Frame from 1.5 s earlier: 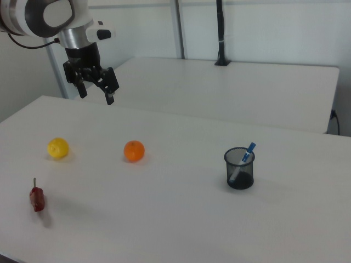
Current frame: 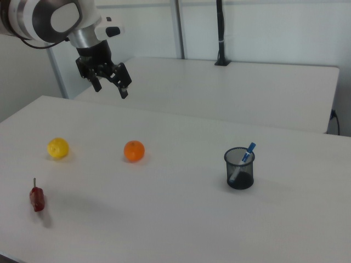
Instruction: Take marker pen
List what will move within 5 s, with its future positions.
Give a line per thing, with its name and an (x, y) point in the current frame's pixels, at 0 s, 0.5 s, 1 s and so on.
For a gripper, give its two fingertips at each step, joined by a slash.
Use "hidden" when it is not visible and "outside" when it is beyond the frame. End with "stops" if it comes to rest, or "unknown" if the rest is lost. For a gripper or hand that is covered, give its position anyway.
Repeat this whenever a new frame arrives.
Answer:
blue and white marker pen: (242, 163) (242, 163) (242, 163) (242, 163) (242, 163) (242, 163) (242, 163) (242, 163) (244, 157) (247, 149) (250, 141)
black mesh pen holder: (240, 168) (240, 168) (240, 168) (240, 168) (240, 168) (240, 168) (240, 168) (240, 168) (242, 169) (245, 170) (248, 171)
gripper: (125, 97)/(101, 91) (155, 85)/(132, 80) (190, 78)/(168, 72) (218, 95)/(197, 88) (238, 118)/(222, 112) (247, 129)/(232, 122) (253, 140)/(239, 132) (259, 149)/(244, 142) (263, 153)/(250, 147) (259, 150)/(255, 148) (260, 134)/(256, 132)

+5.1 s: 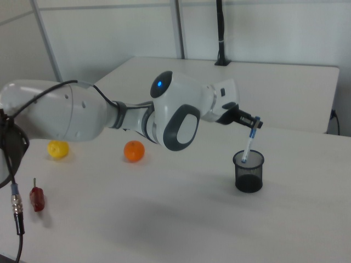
blue and white marker pen: (251, 140) (234, 119) (215, 101) (171, 114) (127, 126) (101, 141) (96, 156) (95, 162) (95, 167) (95, 171) (94, 170)
gripper: (260, 126)/(256, 124) (256, 95)/(252, 93) (225, 84)/(221, 82) (180, 98)/(177, 96) (137, 115)/(134, 114) (111, 132)/(107, 131) (109, 147)/(105, 146) (105, 159)/(102, 157) (107, 160)/(103, 159) (111, 162)/(100, 157) (114, 160)/(96, 152)

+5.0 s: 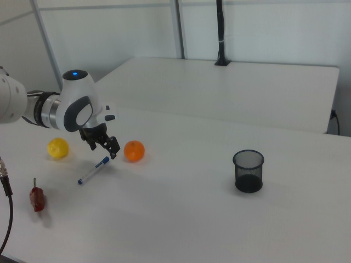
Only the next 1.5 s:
gripper: (114, 159)/(96, 151) (111, 139)/(92, 131) (102, 124)/(83, 114) (97, 118)/(79, 108)

